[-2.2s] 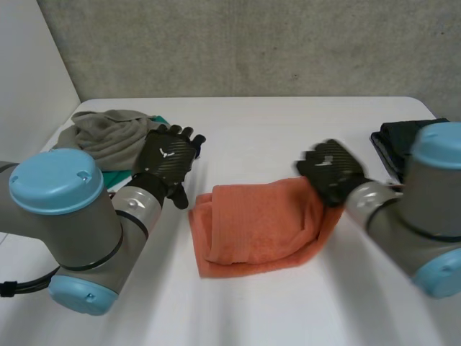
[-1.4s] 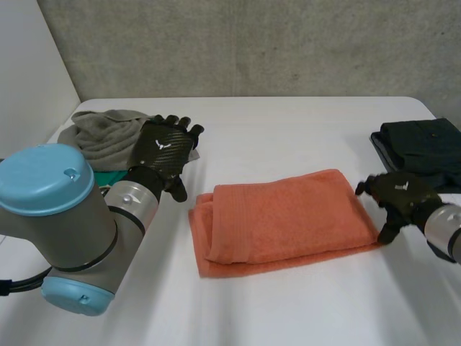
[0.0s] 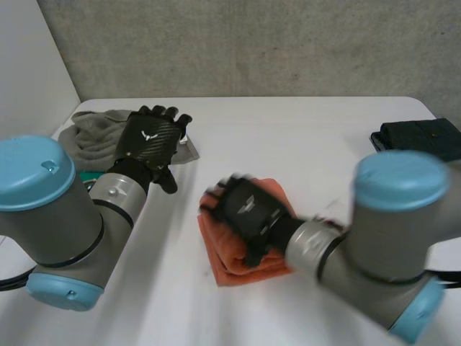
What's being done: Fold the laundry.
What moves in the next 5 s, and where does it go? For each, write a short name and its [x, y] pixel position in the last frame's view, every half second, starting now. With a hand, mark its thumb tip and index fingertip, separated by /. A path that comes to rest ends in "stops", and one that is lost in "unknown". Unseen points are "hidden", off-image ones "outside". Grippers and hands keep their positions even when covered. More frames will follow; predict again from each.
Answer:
orange towel: [254, 234] [253, 235] [252, 236] [251, 235] [271, 209] [321, 144] [371, 79] [410, 76] [424, 131] stops
left robot hand: [171, 190]/[189, 118] [202, 233]/[216, 164] [221, 239]/[239, 171] [227, 193]/[258, 117] [228, 190]/[263, 113] [224, 189]/[258, 112] [221, 189]/[252, 112] [219, 192]/[250, 116] [207, 186]/[233, 112] [174, 160]/[191, 84] [141, 133]/[150, 57]
right robot hand: [251, 263]/[202, 208] [277, 244]/[249, 185] [289, 251]/[262, 194] [289, 262]/[256, 198] [296, 255]/[268, 196] [346, 176]/[328, 128] [396, 97]/[389, 59] [438, 87]/[432, 60] [435, 149]/[421, 121] [383, 162]/[366, 114] [331, 175]/[310, 107]

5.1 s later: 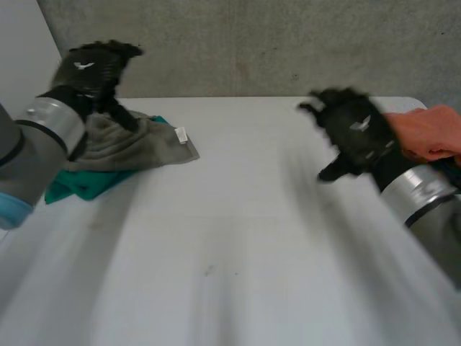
grey towel: [121, 142] [121, 142] [122, 126] [181, 185] [204, 209] [202, 208] [219, 176] [247, 195] [271, 231] [275, 231] [277, 230]
left robot hand: [135, 128]/[141, 51] [78, 170]/[91, 118] [88, 123]/[94, 108] [184, 204]/[199, 150] [167, 229]/[189, 166] [152, 241]/[173, 197] [148, 171]/[167, 140] [163, 158]/[179, 115] [179, 218]/[196, 156] [173, 260]/[191, 202] [167, 235]/[177, 194]
right robot hand: [321, 177]/[299, 106] [318, 236]/[285, 173] [321, 241]/[289, 180] [342, 229]/[318, 166] [319, 245]/[287, 184] [283, 238]/[257, 201] [312, 172]/[292, 138] [321, 164]/[296, 119] [344, 205]/[314, 149] [383, 228]/[361, 184] [381, 206]/[366, 182]

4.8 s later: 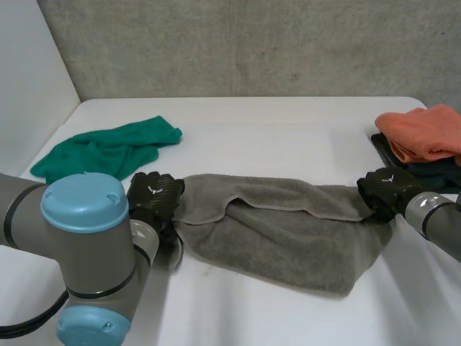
grey towel: [275, 229] [280, 230] [276, 230] [274, 230] [228, 186] [181, 143] [148, 118] [161, 116] [161, 118] [185, 159] [229, 207]
left robot hand: [170, 238]/[180, 195] [163, 231]/[174, 193] [148, 227]/[153, 196] [139, 228]/[148, 202] [128, 156]/[137, 134] [117, 85]/[126, 65] [117, 60]/[126, 38] outside outside outside [122, 184]/[134, 160]
right robot hand: [376, 216]/[361, 191] [388, 191]/[373, 169] [386, 194]/[371, 172] [387, 197]/[371, 175] [411, 137]/[392, 114] [435, 77]/[412, 53] [422, 73]/[399, 36] [298, 173]/[286, 115] [217, 196]/[212, 162] [248, 202]/[239, 181] [346, 193]/[325, 169]

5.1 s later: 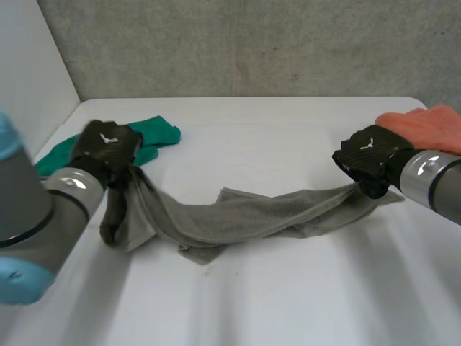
grey towel: [238, 216] [277, 43] [249, 184] [249, 182] [250, 181] [246, 177] [258, 171] [273, 106] [260, 134] [251, 183] [251, 183]
left robot hand: [122, 184]/[134, 160] [133, 63]/[140, 32] [144, 229]/[161, 179] [144, 216]/[159, 171] [150, 206]/[161, 175] [136, 167]/[145, 146] [120, 124]/[128, 105] [113, 75]/[123, 55] [120, 151]/[132, 127] [126, 224]/[140, 198] [127, 232]/[141, 199]
right robot hand: [366, 191]/[342, 167] [389, 50]/[379, 18] [346, 230]/[322, 198] [355, 227]/[333, 195] [362, 225]/[341, 194] [379, 201]/[357, 172] [409, 155]/[388, 130] [417, 84]/[403, 55] [385, 156]/[369, 125] [365, 240]/[350, 199] [366, 234]/[354, 194]

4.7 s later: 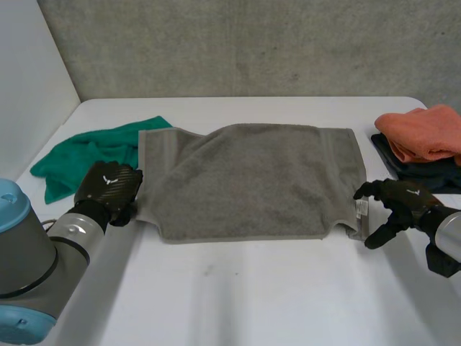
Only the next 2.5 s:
grey towel: [251, 183] [250, 183] [249, 184] [252, 187] [255, 191] [258, 195]
left robot hand: [124, 222]/[138, 195] [130, 238]/[144, 202] [135, 254]/[151, 209] [134, 254]/[149, 217] [133, 253]/[147, 224] [131, 252]/[145, 232]
right robot hand: [368, 245]/[355, 197] [365, 227]/[354, 192] [362, 208]/[352, 187] [372, 220]/[357, 198] [382, 232]/[362, 208] [391, 244]/[367, 218]

